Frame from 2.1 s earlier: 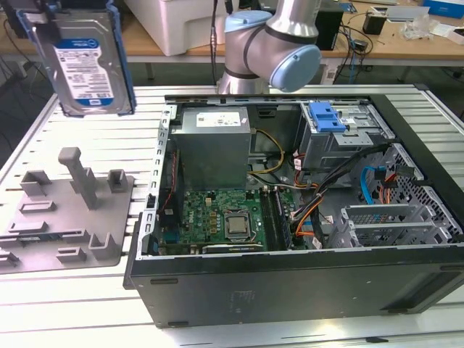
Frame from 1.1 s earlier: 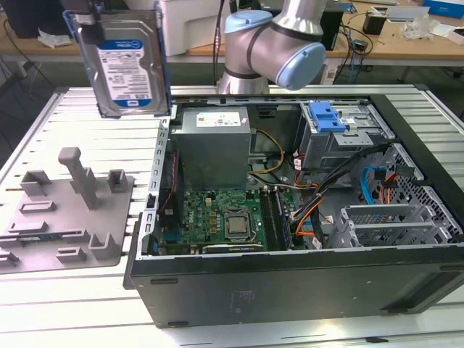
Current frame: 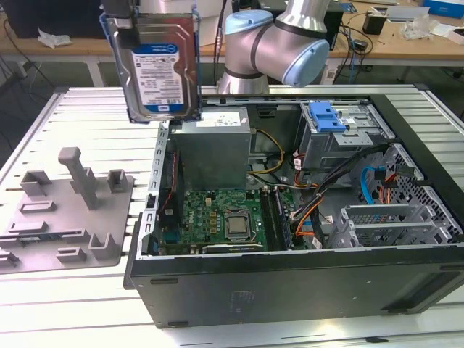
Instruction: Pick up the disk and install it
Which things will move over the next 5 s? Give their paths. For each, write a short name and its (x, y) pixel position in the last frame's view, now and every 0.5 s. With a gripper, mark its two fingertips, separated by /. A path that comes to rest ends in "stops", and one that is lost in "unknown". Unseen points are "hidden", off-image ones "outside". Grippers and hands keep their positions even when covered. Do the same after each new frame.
hard disk in blue caddy: (157, 67) (172, 72) (189, 77) (209, 83) (229, 90) (249, 96) (267, 103) (289, 110) (314, 118) (325, 121) (331, 123)
gripper: (140, 42)/(137, 50) (154, 45)/(152, 54) (170, 50)/(169, 59) (188, 55)/(188, 65) (205, 59)/(206, 70) (224, 65)/(226, 75) (244, 70)/(248, 82) (264, 76)/(269, 88) (294, 84)/(301, 97) (309, 88)/(317, 102) (309, 88)/(317, 102)

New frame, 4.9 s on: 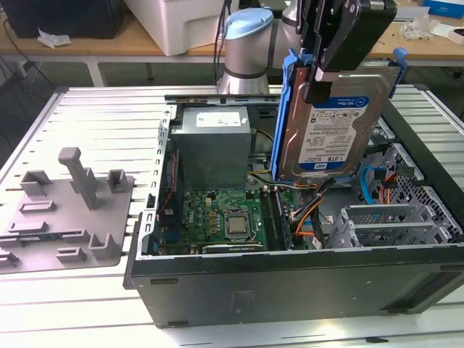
hard disk in blue caddy: (331, 123) (331, 123) (334, 127) (339, 131) (344, 133) (349, 134) (355, 135) (363, 137) (376, 138) (388, 139) (400, 141)
gripper: (309, 88)/(317, 102) (309, 88)/(317, 102) (310, 90)/(318, 103) (316, 97)/(325, 111) (321, 98)/(330, 113) (325, 99)/(334, 114) (330, 99)/(340, 115) (339, 100)/(349, 116) (351, 102)/(362, 117) (364, 103)/(375, 119) (378, 104)/(390, 120)

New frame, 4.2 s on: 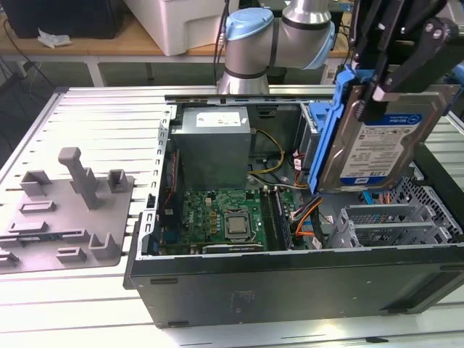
hard disk in blue caddy: (381, 138) (393, 140) (405, 141) (417, 142) (428, 144) (431, 144) (431, 144) (430, 146) (429, 147) stops
gripper: (357, 102)/(368, 118) (369, 103)/(381, 119) (384, 105)/(397, 121) (397, 106)/(411, 122) (413, 108)/(428, 124) (418, 109)/(432, 125) (418, 109)/(432, 125) (417, 110)/(431, 126) (416, 111)/(430, 127) stops

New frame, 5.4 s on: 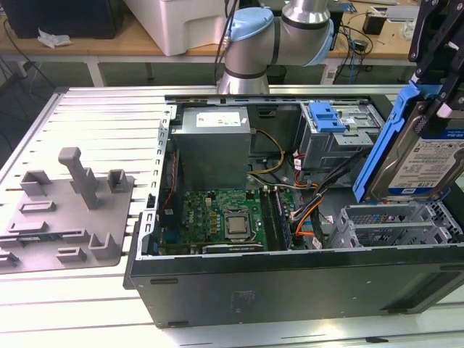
hard disk in blue caddy: (426, 150) (426, 151) (425, 152) (424, 153) (423, 154) (422, 155) (421, 157) (421, 159) (420, 161) (419, 162) (418, 164)
gripper: (413, 114)/(426, 131) (412, 116)/(425, 133) (411, 118)/(424, 134) (410, 119)/(424, 135) (410, 120)/(423, 136) (409, 121)/(422, 138) (408, 123)/(421, 140) (407, 125)/(420, 141) (407, 127)/(420, 143) (406, 129)/(419, 146) (405, 131)/(418, 148)

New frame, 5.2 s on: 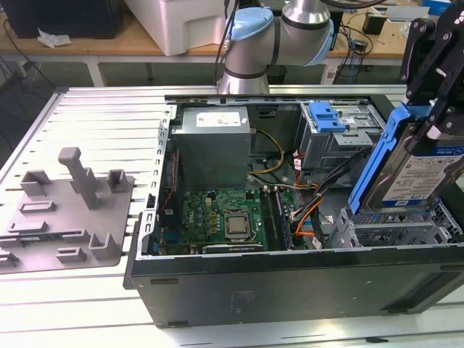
hard disk in blue caddy: (418, 165) (417, 167) (417, 168) (417, 170) (417, 170) (417, 171) (416, 172) (416, 173) stops
gripper: (405, 132)/(418, 149) (404, 134)/(417, 151) (403, 135)/(416, 152) (403, 136)/(416, 153) (404, 137)/(417, 154) (404, 138)/(417, 155) (403, 139)/(416, 156) (403, 140)/(415, 157) (402, 141)/(415, 158) stops

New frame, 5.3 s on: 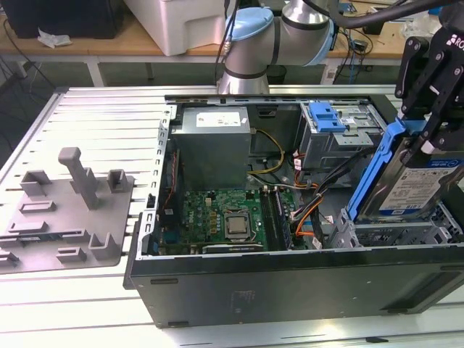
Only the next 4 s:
hard disk in blue caddy: (414, 176) (413, 178) (412, 179) (411, 180) (411, 182) (410, 183) stops
gripper: (401, 144)/(413, 161) (400, 145)/(412, 162) (399, 146)/(411, 163) (398, 148)/(410, 165) (397, 149)/(409, 166) (397, 150)/(409, 167) stops

